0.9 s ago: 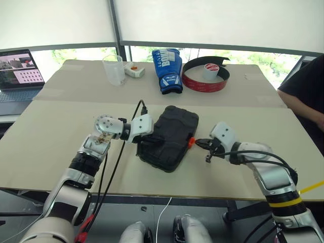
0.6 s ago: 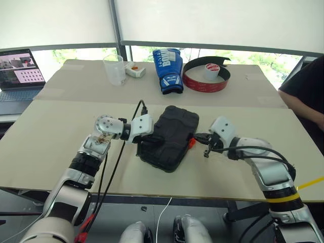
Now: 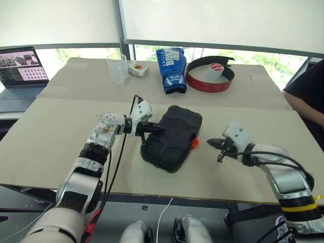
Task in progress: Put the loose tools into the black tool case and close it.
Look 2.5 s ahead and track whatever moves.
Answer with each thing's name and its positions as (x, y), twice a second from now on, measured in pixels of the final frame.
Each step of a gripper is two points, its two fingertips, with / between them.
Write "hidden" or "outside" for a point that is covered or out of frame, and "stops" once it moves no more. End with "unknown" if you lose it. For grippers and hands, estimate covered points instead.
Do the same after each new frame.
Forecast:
left gripper: (165, 128)/(165, 130) (169, 128)/(168, 130) (170, 129)/(170, 131) (161, 127)/(161, 132) (150, 125)/(151, 133) (124, 134)/(127, 147)
right gripper: (207, 140)/(207, 142) (196, 139)/(195, 140) (193, 134)/(192, 135) (206, 132)/(204, 136) (211, 131)/(207, 138) (229, 134)/(222, 147)

